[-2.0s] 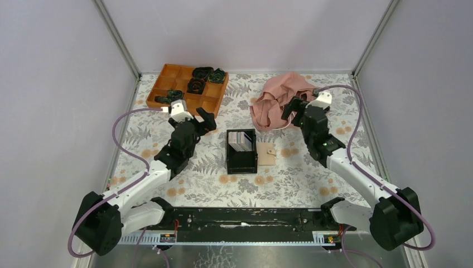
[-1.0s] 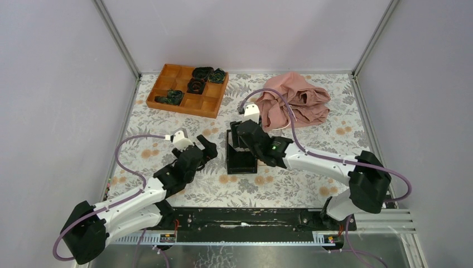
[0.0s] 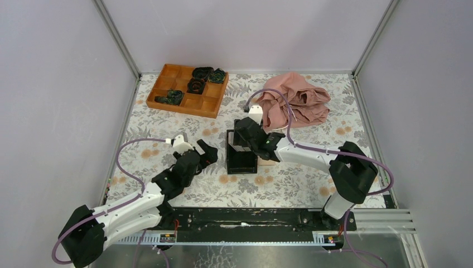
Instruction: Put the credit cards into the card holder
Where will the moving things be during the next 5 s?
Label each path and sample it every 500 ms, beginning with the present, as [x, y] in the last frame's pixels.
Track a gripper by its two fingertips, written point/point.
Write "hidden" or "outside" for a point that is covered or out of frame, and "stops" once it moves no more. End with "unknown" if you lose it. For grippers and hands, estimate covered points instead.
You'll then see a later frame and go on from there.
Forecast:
black card box: [242, 152] [242, 152] [241, 152] [238, 153] [236, 154] [235, 154] [234, 154] [231, 155] [226, 155] stops
pale credit card: [240, 141] [240, 141] [240, 142] [236, 143] [234, 144] [233, 144] [232, 144] [227, 145] [222, 145] stops
robot's right gripper: [236, 135]/[249, 135] [236, 137]/[249, 137] [235, 137]/[246, 138] [236, 137]/[243, 137] [234, 140]/[241, 140] [233, 141]/[240, 141] [233, 142]/[237, 142] [230, 143]/[232, 143] [226, 143]/[227, 143] [234, 140]/[234, 140] [234, 138]/[234, 138]

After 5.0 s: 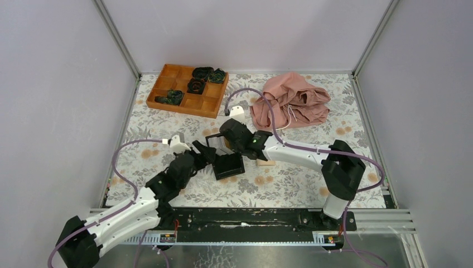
pale credit card: [222, 145] [229, 155] [241, 170] [247, 178] [242, 176] [243, 170] [242, 150] [246, 144] hidden hidden [258, 144]
robot's left gripper: [203, 154]/[215, 149] [206, 147]/[218, 145] [229, 156]/[237, 162] [239, 166]/[242, 174] [243, 178]/[243, 180] [244, 174]/[244, 174] [243, 153]/[243, 153] [246, 147]/[246, 147] [251, 144]/[251, 144] [254, 145]/[254, 145] [258, 147]/[258, 147]
robot's right gripper: [234, 138]/[234, 138] [239, 134]/[239, 134] [252, 166]/[252, 166] [251, 173]/[251, 173] [249, 169]/[249, 169] [249, 167]/[255, 163] [266, 148]/[266, 148] [262, 144]/[262, 144] [263, 150]/[263, 150] [269, 150]/[269, 150] [280, 150]/[280, 150]

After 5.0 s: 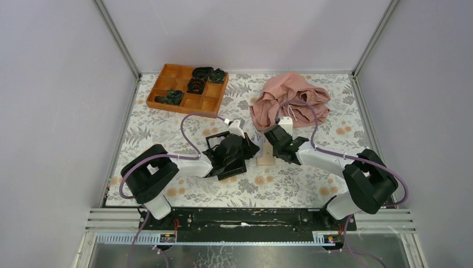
black card box: [226, 155] [228, 155] [228, 155] [225, 156] [214, 158] stops
pale credit card: [258, 144] [262, 149] [253, 141] hidden hidden [248, 129] [262, 140] [266, 145] [270, 150] stops
robot's left gripper: [258, 147]/[258, 147] [263, 150]/[263, 150] [254, 145]/[254, 145] [241, 142]/[241, 142] [222, 132]/[222, 132] [248, 131]/[248, 131] [264, 143]/[264, 143] [269, 146]/[269, 146] [270, 149]/[270, 149] stops

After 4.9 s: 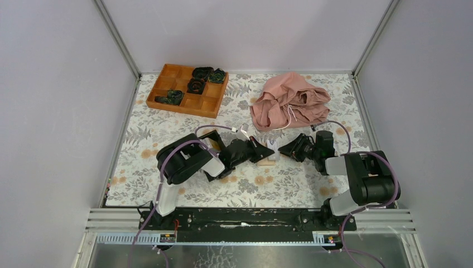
pale credit card: [271, 150] [273, 150] [273, 150] [273, 150] [276, 151] stops
robot's left gripper: [273, 149]/[273, 149] [275, 149]/[275, 149] [273, 151]/[276, 149] [268, 151]/[273, 148] [262, 151]/[267, 149] [260, 152]/[265, 150] stops

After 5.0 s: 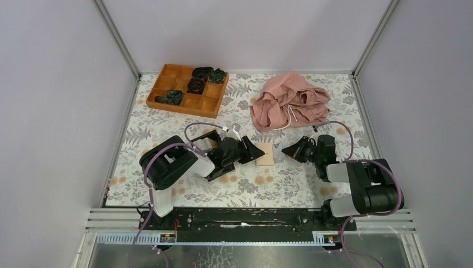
black card box: [213, 155] [212, 155] [212, 155] [211, 155] [211, 155] [211, 155] [211, 155] [211, 155] [210, 154] [207, 153] [203, 153]
tan card holder: [265, 154] [265, 154] [265, 154] [265, 154] [265, 154] [265, 154] [265, 154] [265, 153] [263, 153] [258, 153] [252, 153]
pale credit card: [279, 151] [278, 152] [277, 152] [279, 152] [278, 151] [277, 151] [277, 151] [275, 151] [271, 151] [264, 152] [259, 155]
robot's left gripper: [258, 152]/[263, 150] [258, 152]/[263, 150] [258, 152]/[263, 150] [258, 153]/[263, 150] [258, 153]/[263, 150] [258, 153]/[263, 150] [258, 153]/[263, 150] [258, 153]/[263, 150] [258, 153]/[263, 151] [253, 154]/[258, 152] [246, 158]/[252, 155]
robot's right gripper: [283, 150]/[283, 150] [281, 150]/[281, 150] [279, 149]/[279, 149] [282, 150]/[282, 150] [281, 150]/[281, 150] [281, 149]/[281, 149] [281, 149]/[281, 149] [278, 150]/[278, 150] [274, 149]/[274, 149] [265, 150]/[265, 150] [257, 151]/[257, 151]

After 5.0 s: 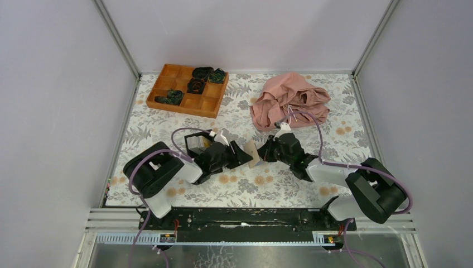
tan card holder: [252, 153] [247, 154] [245, 155] hidden [242, 155] stops
robot's left gripper: [247, 158]/[252, 155] [240, 149]/[246, 147] [230, 145]/[237, 143] [225, 147]/[233, 144] [225, 144]/[233, 142] [227, 137]/[236, 134] [230, 138]/[239, 136] [238, 139]/[246, 137] [238, 142]/[246, 141] [232, 147]/[240, 145] [231, 151]/[239, 150]
robot's right gripper: [257, 151]/[257, 151] [249, 152]/[249, 152] [241, 153]/[241, 153] [243, 152]/[243, 152] [240, 155]/[240, 155] [237, 157]/[237, 157] [237, 159]/[237, 159] [239, 160]/[239, 160] [241, 161]/[241, 161] [241, 161]/[241, 161] [245, 159]/[245, 159]

